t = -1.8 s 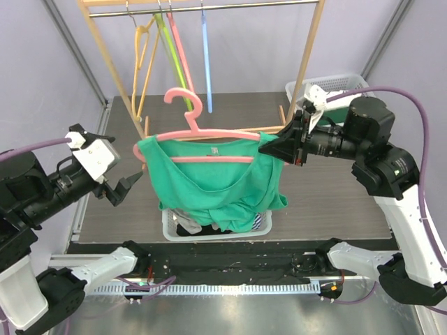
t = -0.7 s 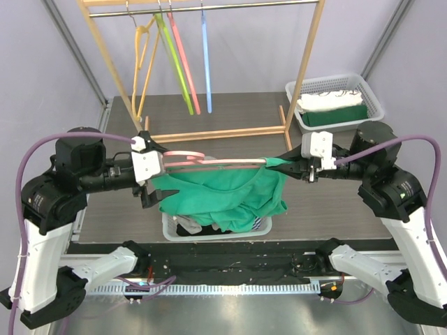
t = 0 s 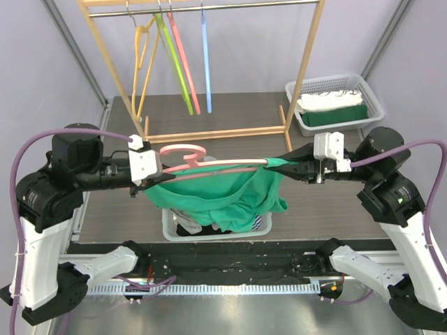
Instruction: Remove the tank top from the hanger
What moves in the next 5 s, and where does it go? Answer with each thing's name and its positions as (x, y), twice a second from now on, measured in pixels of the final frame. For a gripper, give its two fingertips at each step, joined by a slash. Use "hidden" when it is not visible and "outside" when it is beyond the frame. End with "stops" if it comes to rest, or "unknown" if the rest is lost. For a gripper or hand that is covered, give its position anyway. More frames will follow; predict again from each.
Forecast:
green tank top: (221, 195) (219, 184) (217, 181) (218, 181) (219, 181) (223, 177) (229, 177) (217, 185) (218, 196) stops
pink plastic hanger: (205, 166) (199, 154) (198, 152) (199, 151) (200, 149) (199, 149) (200, 152) (204, 147) (227, 157) (229, 159) (230, 164)
robot's left gripper: (177, 172)/(177, 175) (172, 161)/(173, 163) (172, 161)/(173, 163) (173, 161)/(174, 163) (174, 160)/(175, 162) (173, 159)/(174, 161) (172, 161)/(173, 164) (175, 158)/(176, 160) (202, 158)/(202, 161) (211, 158)/(211, 161) (211, 162)/(211, 165)
robot's right gripper: (264, 163)/(264, 160) (269, 153)/(289, 119) (278, 158)/(300, 137) (263, 146)/(273, 137) (274, 144)/(274, 143) (291, 122)/(291, 122) (312, 117)/(312, 117) (287, 144)/(288, 144) (301, 168)/(326, 146) (274, 164)/(287, 139) (270, 184)/(276, 156)

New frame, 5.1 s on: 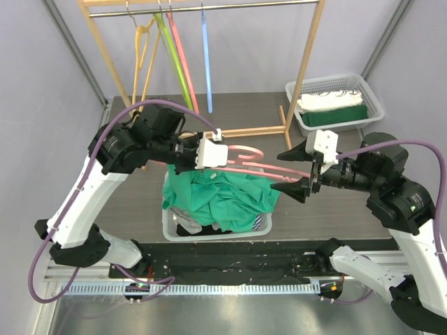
green tank top: (218, 197) (219, 197) (218, 197) (215, 194) (213, 191) (212, 188) (210, 185) stops
pink plastic hanger: (230, 165) (233, 168) (230, 173) (229, 172) (227, 167) (224, 160) (223, 154) (223, 152) (223, 152) (223, 154) (231, 159)
robot's left gripper: (211, 164)/(211, 166) (208, 171)/(208, 174) (205, 165)/(204, 179) (181, 128)/(192, 165) (143, 136)/(167, 166) (115, 119)/(149, 139) (140, 152)/(166, 169) (147, 146)/(170, 157) (161, 135)/(181, 143) (169, 138)/(173, 140) (156, 126)/(158, 126)
robot's right gripper: (270, 183)/(276, 156) (262, 171)/(264, 162) (260, 174)/(260, 173) (256, 179)/(256, 177) (259, 172)/(259, 170) (254, 166)/(254, 164) (255, 160)/(256, 159) (254, 160)/(254, 159) (252, 162)/(252, 160) (253, 164)/(253, 162) (256, 167)/(256, 166)

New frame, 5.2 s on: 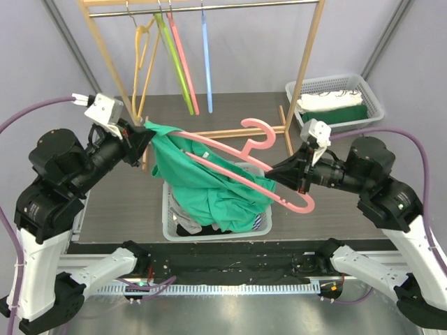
green tank top: (212, 182) (215, 192) (218, 197) (220, 200) (219, 200) (216, 200) stops
pink plastic hanger: (236, 163) (266, 169) (295, 140) (302, 123) (294, 108) (283, 91) (270, 79) (268, 66) (265, 53) (266, 43) (266, 38)
robot's left gripper: (155, 128)/(155, 129) (175, 155)/(176, 155) (203, 176)/(203, 177) (212, 191)/(212, 192) (206, 203)/(210, 212) (208, 184)/(217, 208) (204, 152)/(218, 181) (176, 136)/(196, 168) (134, 116)/(163, 147) (122, 120)/(152, 148) (119, 119)/(150, 146)
robot's right gripper: (267, 172)/(267, 170) (299, 182)/(299, 180) (325, 145)/(326, 144) (312, 135)/(314, 134) (302, 112)/(304, 112) (299, 95)/(301, 94) (276, 87)/(278, 87) (278, 77)/(279, 77) (276, 60)/(278, 60) (274, 52)/(276, 51) (277, 46)/(279, 46)

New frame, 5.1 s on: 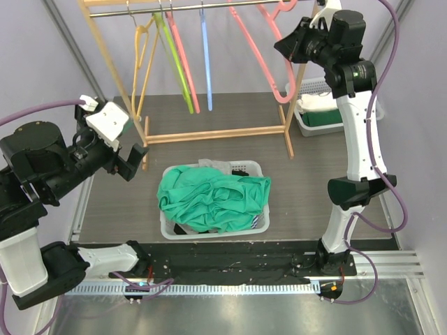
pink plastic hanger: (265, 38) (266, 51) (266, 70) (261, 109) (256, 148) (256, 166) (260, 166) (260, 165) (265, 169) (286, 150) (269, 94)
robot's left gripper: (119, 119)/(150, 146) (122, 120)/(152, 147) (137, 120)/(164, 150) (195, 119)/(205, 158) (228, 136)/(226, 170) (231, 146)/(228, 169) (237, 152)/(237, 154) (236, 153)/(236, 155) (235, 153)/(235, 156) (192, 96)/(211, 134) (151, 73)/(182, 107)
robot's right gripper: (277, 46)/(278, 46) (274, 48)/(276, 48) (285, 79)/(286, 79) (279, 154)/(280, 152) (271, 173)/(272, 171) (277, 171)/(278, 169) (282, 171)/(282, 169) (296, 178)/(299, 171) (301, 180)/(303, 177) (316, 168)/(319, 165) (288, 104)/(291, 102)

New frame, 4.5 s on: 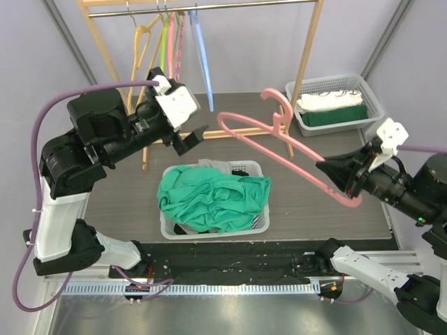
pink plastic hanger: (288, 148) (267, 88) (248, 49) (249, 44) (246, 46) (243, 46) (242, 46) (243, 48) (241, 49) (237, 49) (234, 49)
robot's left gripper: (185, 88)/(208, 126) (146, 72)/(178, 105) (140, 73)/(173, 104) (132, 73)/(166, 103) (136, 76)/(169, 106) (136, 78)/(169, 108) (131, 87)/(165, 111) (111, 111)/(144, 119) (112, 156)/(138, 152) (126, 173)/(149, 168) (126, 168)/(148, 161)
robot's right gripper: (316, 160)/(318, 157) (285, 97)/(288, 96) (263, 56)/(267, 55) (267, 44)/(270, 43) (262, 51)/(264, 51) (252, 62)/(254, 61) (247, 89)/(274, 80) (271, 126)/(298, 118) (286, 146)/(314, 147) (290, 156)/(318, 160) (294, 148)/(321, 154)

